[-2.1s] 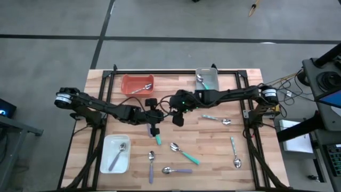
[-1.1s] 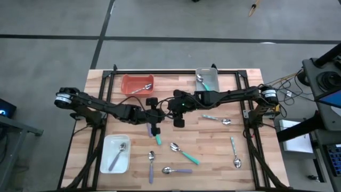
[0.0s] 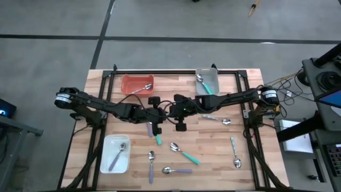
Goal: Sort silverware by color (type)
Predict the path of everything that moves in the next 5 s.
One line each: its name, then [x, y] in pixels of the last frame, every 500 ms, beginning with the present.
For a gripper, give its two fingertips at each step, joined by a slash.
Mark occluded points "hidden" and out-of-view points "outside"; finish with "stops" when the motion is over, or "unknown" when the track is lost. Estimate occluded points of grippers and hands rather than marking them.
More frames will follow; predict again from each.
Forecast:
spoon with light blue handle: hidden hidden [167, 96] [166, 95] [164, 93] [152, 96] [151, 97] [151, 98] [151, 97] [149, 96] [148, 93]
robot's left gripper: [169, 112]/[169, 114] [167, 106]/[168, 111] [155, 97]/[157, 103] [150, 93]/[152, 99] [150, 94]/[152, 99] [151, 91]/[153, 96] [152, 93]/[154, 98] [153, 96]/[155, 101] [154, 97]/[154, 98] [151, 95]/[152, 95] [151, 87]/[151, 87]
robot's right gripper: [169, 117]/[169, 116] [170, 116]/[170, 116] [169, 107]/[170, 107] [170, 92]/[170, 92] [163, 95]/[163, 94] [152, 95]/[153, 95] [152, 94]/[152, 93] [153, 96]/[153, 95] [152, 97]/[153, 94] [152, 98]/[154, 95] [154, 97]/[156, 93]

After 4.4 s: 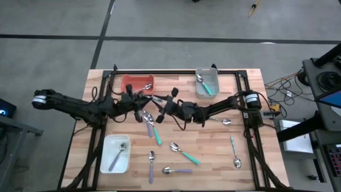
spoon with light blue handle: [150, 97] [148, 93] [146, 90] [148, 107] [154, 114] [157, 113] [160, 112] [161, 104] [160, 97] [158, 95] [157, 94]
robot's left gripper: [152, 96]/[152, 97] [151, 89]/[152, 89] [152, 88]/[152, 88] [150, 110]/[150, 110] [157, 118]/[157, 119] [161, 118]/[161, 118] [163, 111]/[163, 113] [157, 99]/[159, 106] [158, 94]/[160, 100] [158, 90]/[162, 95] [159, 91]/[160, 92]
robot's right gripper: [152, 98]/[154, 95] [154, 97]/[156, 94] [158, 100]/[160, 97] [167, 106]/[167, 102] [162, 111]/[161, 107] [161, 111]/[160, 108] [160, 107]/[160, 107] [162, 95]/[163, 95] [169, 86]/[169, 86] [165, 87]/[165, 87] [165, 86]/[165, 86]

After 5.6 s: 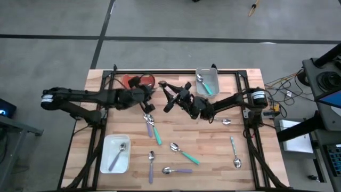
spoon with light blue handle: [155, 89] [141, 82] [134, 81] [134, 83] [136, 84] [135, 84] [135, 85] [136, 86] [136, 86] stops
robot's left gripper: [154, 89]/[154, 89] [139, 84]/[139, 84] [134, 84]/[134, 84] [137, 84]/[137, 84] [136, 85]/[137, 86] [136, 86]/[136, 86] [136, 87]/[136, 87] [137, 87]/[137, 88] stops
robot's right gripper: [163, 88]/[167, 84] [176, 90]/[180, 85] [182, 88]/[185, 82] [180, 80]/[182, 74] [182, 67]/[185, 62] [188, 56]/[192, 51] [192, 52]/[196, 47] [192, 51]/[196, 47] [194, 49]/[199, 45] stops

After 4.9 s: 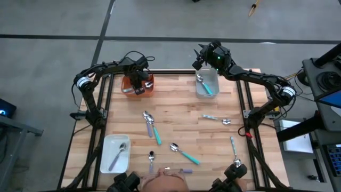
robot's left gripper: [138, 88]/[139, 89] [138, 86]/[139, 89] [145, 75]/[146, 78] [147, 79]/[148, 82] [148, 90]/[148, 93] [148, 94]/[149, 97] [150, 98]/[151, 101] [150, 109]/[150, 113] stops
robot's right gripper: [195, 49]/[199, 45] [195, 49]/[199, 45] [191, 63]/[194, 59] [187, 93]/[190, 89] [187, 108]/[191, 105] [200, 130]/[203, 127] [214, 146]/[217, 143] [194, 143]/[197, 141] [183, 146]/[185, 143] [186, 150]/[188, 146] [187, 150]/[190, 147]

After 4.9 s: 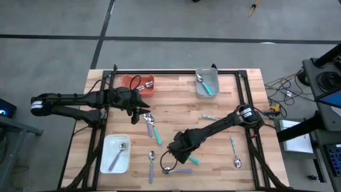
spoon with teal handle: [184, 153] [184, 153] [184, 153] [184, 153] [184, 151] [182, 122] [194, 91] [206, 76] [206, 79] stops
robot's left gripper: [150, 108]/[150, 111] [150, 107]/[150, 111] [150, 107]/[150, 111] [150, 107]/[151, 110] [151, 102]/[152, 106] stops
robot's right gripper: [187, 150]/[190, 146] [186, 156]/[189, 152] [188, 158]/[190, 154] [188, 157]/[190, 154] [188, 154]/[188, 153] [183, 130]/[184, 129] [193, 92]/[194, 91] [208, 82]/[210, 81] stops

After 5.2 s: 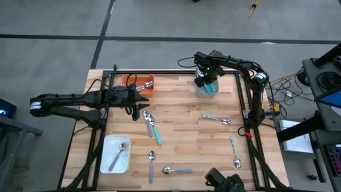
robot's left gripper: [149, 101]/[150, 104] [149, 101]/[150, 104] [149, 101]/[150, 104] [149, 101]/[150, 104] [149, 101]/[150, 104] [149, 101]/[150, 104] [149, 101]/[150, 104] [149, 101]/[150, 105] [149, 101]/[150, 105] [149, 101]/[149, 105] [149, 115]/[150, 118]
robot's right gripper: [208, 84]/[209, 84] [207, 85]/[208, 85] [207, 86]/[208, 85] [205, 86]/[209, 85] [204, 83]/[208, 81] [196, 89]/[199, 87] [194, 100]/[196, 97] [209, 100]/[210, 99] [208, 103]/[209, 103] [176, 120]/[177, 119] [170, 121]/[170, 120]

